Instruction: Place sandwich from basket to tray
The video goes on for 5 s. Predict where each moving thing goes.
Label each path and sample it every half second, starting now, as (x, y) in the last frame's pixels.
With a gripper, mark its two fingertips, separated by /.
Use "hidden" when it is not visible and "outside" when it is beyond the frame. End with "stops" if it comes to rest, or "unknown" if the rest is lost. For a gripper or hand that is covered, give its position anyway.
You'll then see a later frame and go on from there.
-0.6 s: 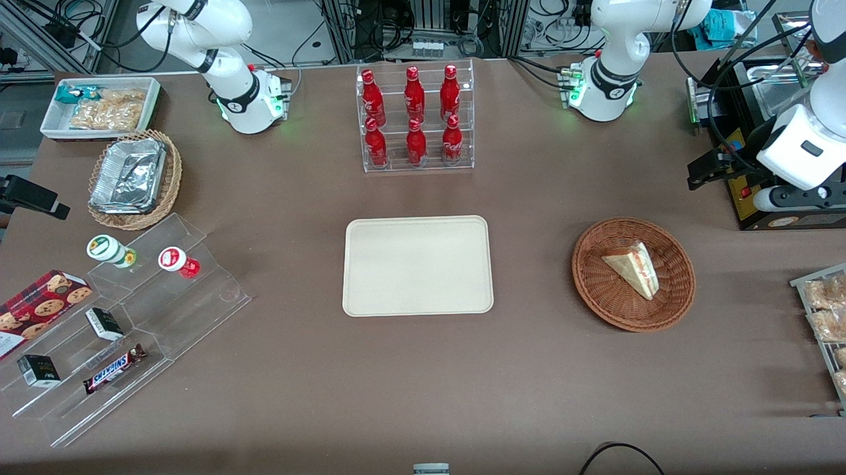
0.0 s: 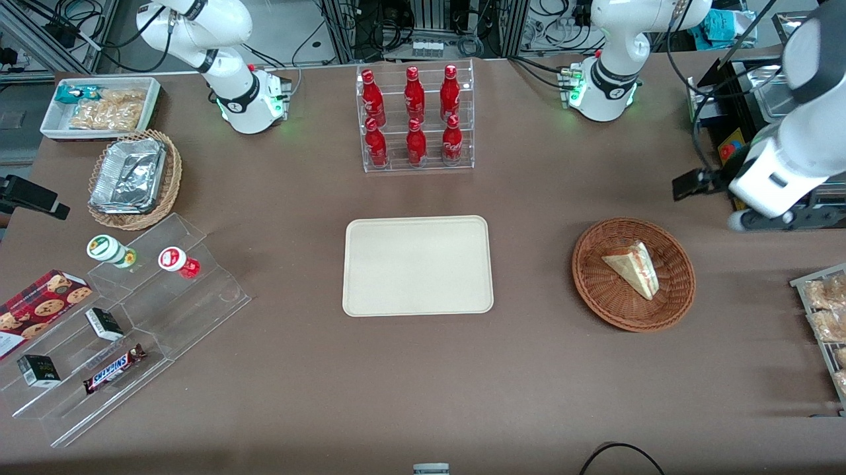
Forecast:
wrapped triangular sandwich: (634, 268) (634, 268) (634, 268) (634, 268) (634, 268) hidden hidden (434, 264) (422, 263) stops
gripper: (677, 196)/(727, 193) (636, 243)/(677, 240) (628, 254)/(655, 233) (625, 268)/(645, 243) (627, 260)/(633, 251) (565, 251)/(571, 248) (469, 253)/(475, 251) (426, 249)/(432, 248) (410, 253)/(427, 250) (426, 237)/(464, 228) (505, 244)/(543, 228)

